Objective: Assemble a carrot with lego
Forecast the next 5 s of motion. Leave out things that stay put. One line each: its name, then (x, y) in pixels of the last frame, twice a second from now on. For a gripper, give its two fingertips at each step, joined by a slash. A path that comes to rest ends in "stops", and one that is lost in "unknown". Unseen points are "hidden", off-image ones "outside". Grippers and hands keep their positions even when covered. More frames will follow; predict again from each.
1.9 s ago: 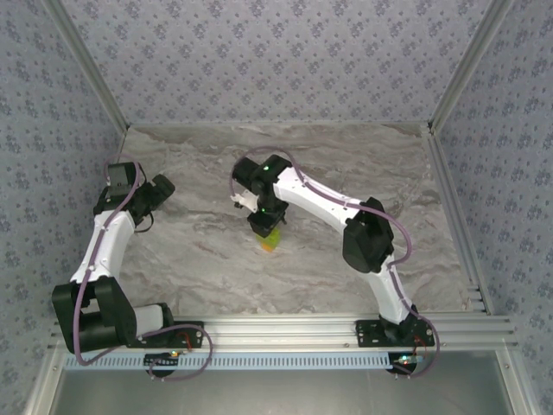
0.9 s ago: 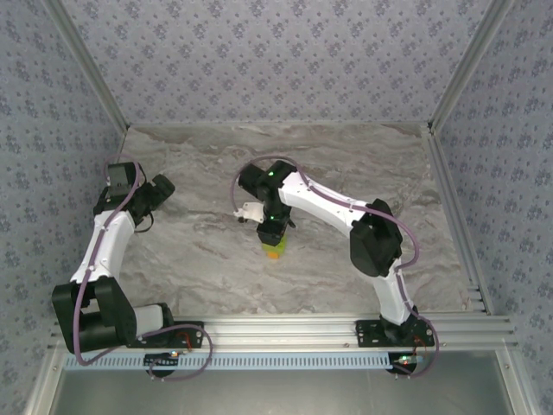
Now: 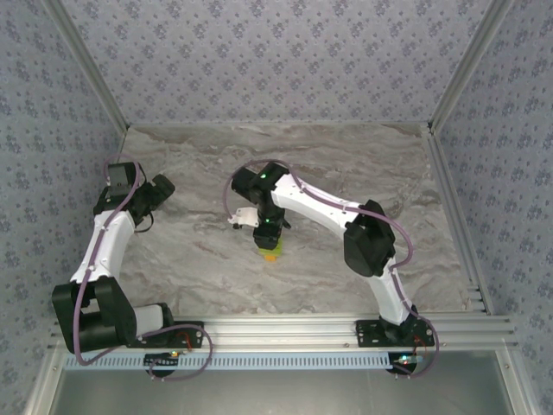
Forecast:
robot's right gripper: (268, 246)/(270, 236) (264, 249)/(269, 229) (299, 200)/(316, 184) (322, 201)/(338, 192) (320, 206)/(333, 199) (320, 203)/(329, 199) (317, 218)/(324, 215) (308, 238)/(320, 235) (306, 236)/(319, 232) stops

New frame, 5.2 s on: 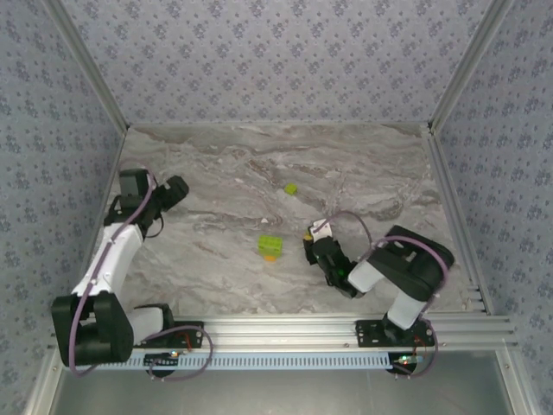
green and orange lego stack: (270, 248) (270, 248) (270, 248) (270, 248) (270, 248) (270, 248) (271, 248) (272, 247) (274, 247) (279, 257) (281, 262)
small green lego brick: (310, 233) (332, 224) (333, 228) (331, 228) (333, 228) (329, 229) (327, 229) (327, 228) (320, 223) (303, 226) (296, 225)
robot's left gripper: (159, 203)/(181, 186) (211, 216)/(237, 220) (229, 246)/(254, 261) (240, 244)/(264, 261) (251, 236)/(274, 255) (255, 235)/(276, 255) (260, 232)/(280, 252) (267, 236)/(278, 248) (272, 243)/(278, 250) (280, 254)/(283, 261) (281, 261)/(284, 268)
robot's right gripper: (309, 236)/(316, 234) (329, 223)/(337, 221) (329, 232)/(336, 230) (328, 232)/(335, 230) (329, 232)/(336, 230) (326, 232)/(333, 230) (324, 233)/(332, 230) (324, 232)/(331, 230) (316, 226)/(323, 223) (297, 223)/(300, 218) (298, 227)/(299, 222)

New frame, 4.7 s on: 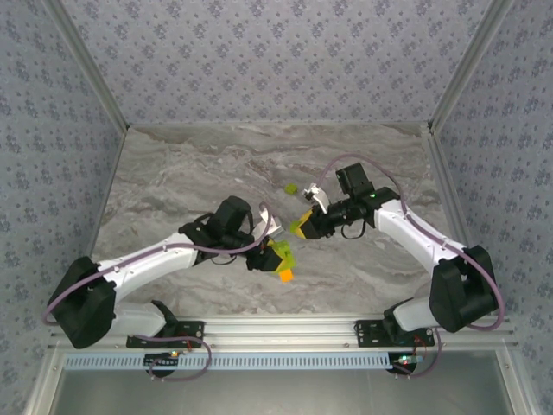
green and orange lego stack: (281, 260) (281, 264) (281, 259) (281, 259) (280, 261) (279, 263) (277, 265) (275, 266) stops
small green lego brick: (296, 227) (296, 224) (289, 231) (287, 236) (286, 238) (284, 241) (282, 243) (280, 243) stops
robot's left gripper: (282, 256)/(285, 263) (281, 259)/(284, 266) (282, 256)/(284, 263) (281, 254)/(284, 260) (280, 256)/(282, 262) (279, 259)/(281, 265) (277, 260)/(279, 266) (274, 260)/(276, 265) stops
robot's right gripper: (296, 231)/(298, 226) (297, 228)/(297, 223) (290, 232)/(290, 228) (290, 238)/(289, 234) (287, 241)/(287, 237) (286, 245)/(285, 241) (285, 248)/(284, 244) (282, 248)/(281, 244) stops

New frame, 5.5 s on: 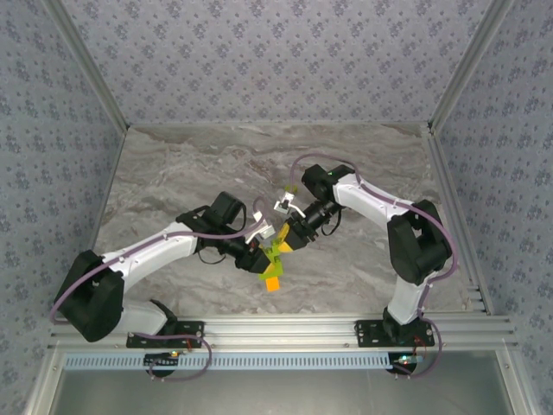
green and orange lego stack: (270, 268) (275, 251) (252, 227) (234, 211) hidden hidden hidden hidden hidden hidden hidden
small green lego brick: (276, 245) (279, 229) hidden hidden hidden hidden hidden hidden hidden hidden hidden
robot's left gripper: (270, 262)/(273, 267) (275, 243)/(278, 249) (258, 221)/(265, 225) (211, 212)/(221, 208) (209, 224)/(217, 217) (216, 223)/(227, 215) (222, 225)/(234, 216) (234, 228)/(247, 219) (239, 229)/(253, 221) (253, 225)/(267, 218) (248, 217)/(264, 209)
robot's right gripper: (280, 250)/(279, 247) (289, 250)/(289, 239) (318, 206)/(338, 198) (304, 200)/(323, 192) (292, 189)/(306, 179) (287, 199)/(301, 188) (285, 197)/(298, 186) (285, 196)/(298, 185) stops

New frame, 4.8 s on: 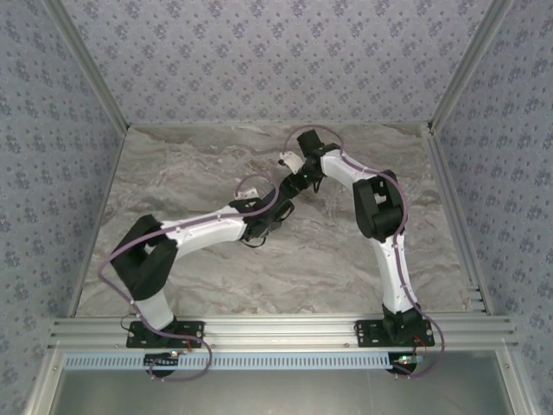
robot's left gripper: (254, 225)/(269, 218) (224, 204)/(245, 197) (191, 219)/(212, 212) (182, 218)/(203, 209) (181, 219)/(202, 211) (179, 217)/(201, 209) (186, 220)/(209, 218) (208, 224)/(231, 232) (218, 218)/(240, 229) (222, 206)/(242, 216) (231, 208)/(246, 217)
robot's right gripper: (283, 193)/(295, 183) (284, 192)/(294, 184) (288, 190)/(294, 185) (302, 219)/(310, 216) (299, 221)/(312, 219) (302, 223)/(311, 220) (301, 227)/(309, 224) (295, 231)/(303, 227) (293, 233)/(300, 229) stops

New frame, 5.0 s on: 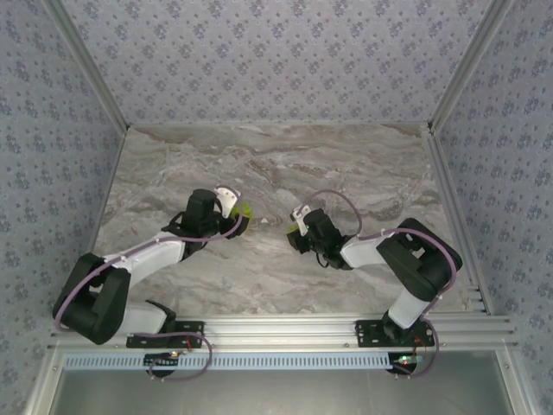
green and orange lego stack: (241, 220) (242, 220) (245, 221) (263, 237) (275, 251) (278, 255) (278, 256) (278, 259) (276, 260) stops
small green lego brick: (245, 209) (245, 210) (246, 210) (265, 224) (277, 234) (280, 238) (281, 240) (281, 243) (280, 245) (279, 246) (276, 247)
small green lego brick: (294, 230) (294, 230) (296, 230) (302, 206) (292, 217) (287, 225) (285, 230) (282, 234) (281, 236) (279, 237) (277, 239)
robot's left gripper: (231, 208)/(246, 217) (236, 212)/(246, 218) (240, 214)/(247, 218) (258, 229)/(263, 234) (275, 243)/(277, 249) (276, 247)/(277, 253) (277, 248)/(278, 254) (276, 250)/(277, 255) (275, 251)/(277, 256) stops
robot's right gripper: (291, 233)/(298, 229) (291, 233)/(298, 229) (293, 233)/(300, 229) (299, 212)/(305, 208) (291, 220)/(292, 216) (286, 227)/(286, 224) (283, 233)/(282, 230) (283, 237)/(283, 234) (283, 238)/(283, 236) (281, 242)/(280, 239) (279, 242)/(278, 239)

